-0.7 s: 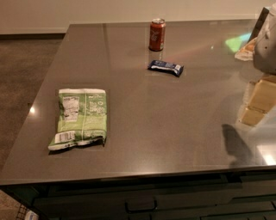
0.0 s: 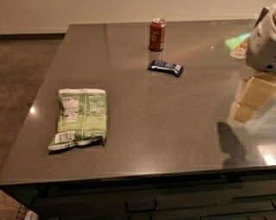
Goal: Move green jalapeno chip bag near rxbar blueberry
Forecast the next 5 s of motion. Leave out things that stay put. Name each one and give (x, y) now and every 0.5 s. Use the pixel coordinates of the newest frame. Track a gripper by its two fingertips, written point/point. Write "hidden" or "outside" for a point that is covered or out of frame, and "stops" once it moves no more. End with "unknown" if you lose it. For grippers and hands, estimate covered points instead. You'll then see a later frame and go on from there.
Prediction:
green jalapeno chip bag: (81, 118) (81, 118) (81, 118) (81, 118) (81, 118) (81, 118) (81, 118) (81, 118) (92, 110) (112, 98) (136, 84)
robot gripper with tan fingers: (235, 123)/(232, 54) (201, 124)/(203, 57) (167, 125)/(173, 60) (137, 129)/(146, 65) (112, 140)/(124, 75) (92, 150)/(104, 84) (85, 151)/(97, 90) (85, 146)/(94, 101) (97, 128)/(102, 108) (116, 109)/(119, 102) (140, 91)/(142, 86)

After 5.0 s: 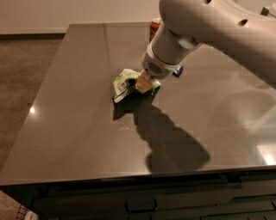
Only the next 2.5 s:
green jalapeno chip bag: (136, 84) (153, 78) (171, 73) (171, 77) (171, 80) (172, 83)
robot gripper with tan fingers: (140, 91)/(142, 86) (157, 84)/(160, 80) (175, 78)/(177, 74) (172, 83)/(179, 68) (169, 88)/(180, 63) (166, 92)/(182, 59)

